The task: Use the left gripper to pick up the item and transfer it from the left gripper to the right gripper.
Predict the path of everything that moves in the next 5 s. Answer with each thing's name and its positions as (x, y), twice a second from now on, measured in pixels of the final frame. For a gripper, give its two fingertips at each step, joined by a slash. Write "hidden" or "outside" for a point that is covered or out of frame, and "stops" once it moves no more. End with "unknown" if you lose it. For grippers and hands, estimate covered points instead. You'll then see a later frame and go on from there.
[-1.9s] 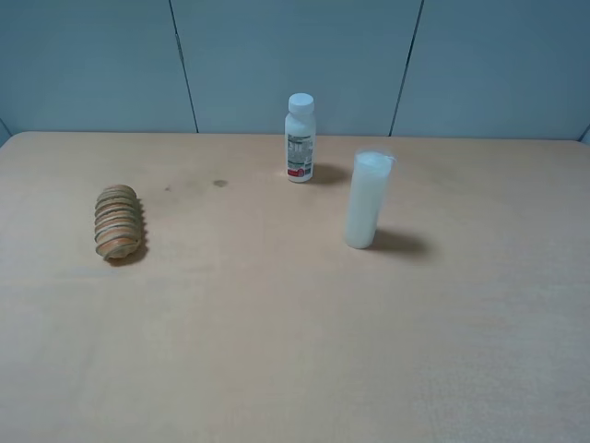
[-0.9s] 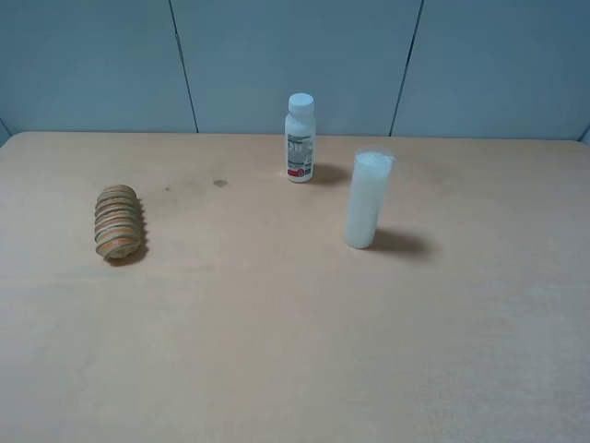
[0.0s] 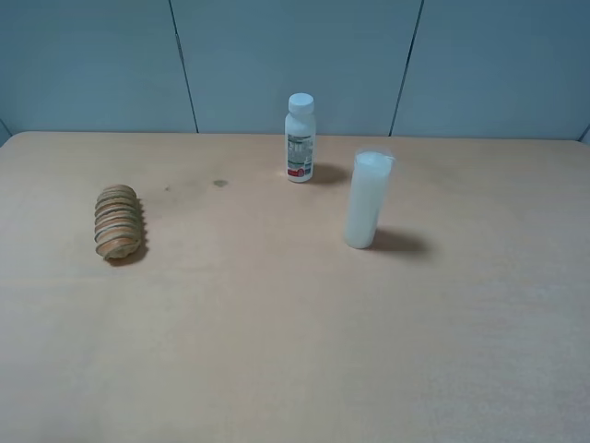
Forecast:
ridged orange-striped bread roll: (118, 222) (118, 222) (118, 222) (118, 222) (118, 222) (118, 222) (118, 222) (118, 222) (118, 221) (111, 210) (83, 171)
left gripper: outside outside (70, 224)/(0, 231) (111, 238)/(28, 243) (133, 245)/(55, 253) (149, 236)/(75, 243) (154, 247)/(83, 255) (142, 248)/(98, 254) (135, 248)/(104, 251) (121, 238)/(93, 238) (90, 203)/(57, 200)

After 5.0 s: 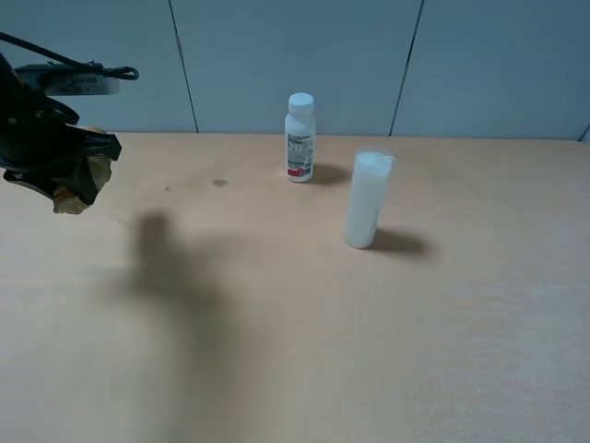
ridged orange-striped bread roll: (83, 171) (52, 145) (72, 135) (105, 134) (145, 126) (177, 113) (204, 109) (236, 107) (278, 135) (332, 153) (351, 148)
left gripper: (90, 203)/(57, 200) (51, 186)/(19, 180) (64, 180)/(36, 170) (82, 180)/(61, 164) (111, 172)/(96, 153) (140, 161)/(128, 139) (164, 159)/(155, 134) (190, 159)/(183, 131) (227, 181)/(223, 146) (277, 191)/(275, 156) (297, 184)/(296, 152)
right gripper: outside outside outside outside outside outside (466, 179)/(502, 185) (394, 129)/(438, 144) (360, 90)/(401, 115) (353, 89)/(393, 114) (358, 103)/(390, 120)

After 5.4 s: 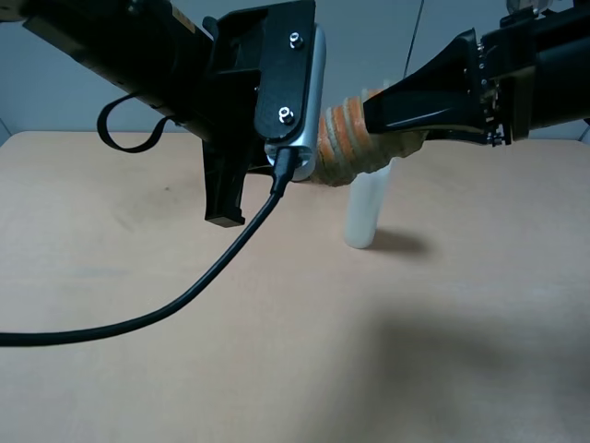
ridged orange-striped bread roll: (350, 140) (352, 134) (351, 140) (350, 143) (349, 145) (352, 149) (355, 155) (360, 162) (362, 167) stops
left gripper: (298, 177)/(297, 146) (298, 177)/(297, 145) (308, 208)/(307, 110) (310, 210)/(305, 87) (274, 147)/(246, 25) outside outside outside outside outside outside
right gripper: (365, 117)/(385, 125) (372, 117)/(383, 122) (372, 121)/(383, 126) (372, 122)/(383, 126) (372, 122)/(383, 126) (373, 127)/(385, 131) (376, 134)/(387, 138) (379, 142)/(390, 145) stops

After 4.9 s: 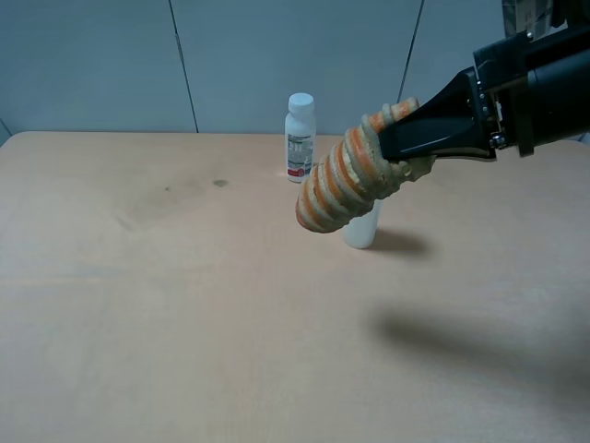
ridged orange-striped bread roll: (362, 168) (363, 166) (386, 161) (436, 159) (447, 182) (438, 206) (451, 225) (459, 229) (460, 216) (452, 213) (449, 206)
right gripper: (381, 147)/(392, 150) (381, 146)/(392, 149) (401, 139)/(413, 142) (447, 134)/(460, 137) (454, 155)/(468, 156) (442, 179)/(458, 179) (450, 198)/(466, 196) (456, 204)/(472, 201) (459, 192)/(473, 189) (449, 187)/(463, 185) (438, 188)/(478, 191)

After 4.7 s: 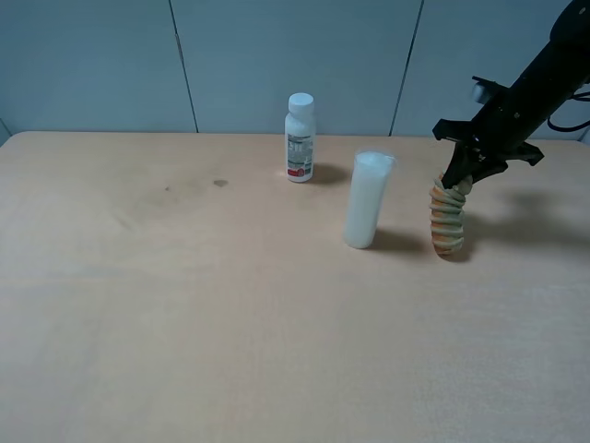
right gripper: (446, 186)/(460, 185) (433, 188)/(488, 194) (435, 189)/(490, 195) (448, 152)/(509, 161) (485, 80)/(557, 93) (549, 41)/(584, 54) outside outside outside outside outside

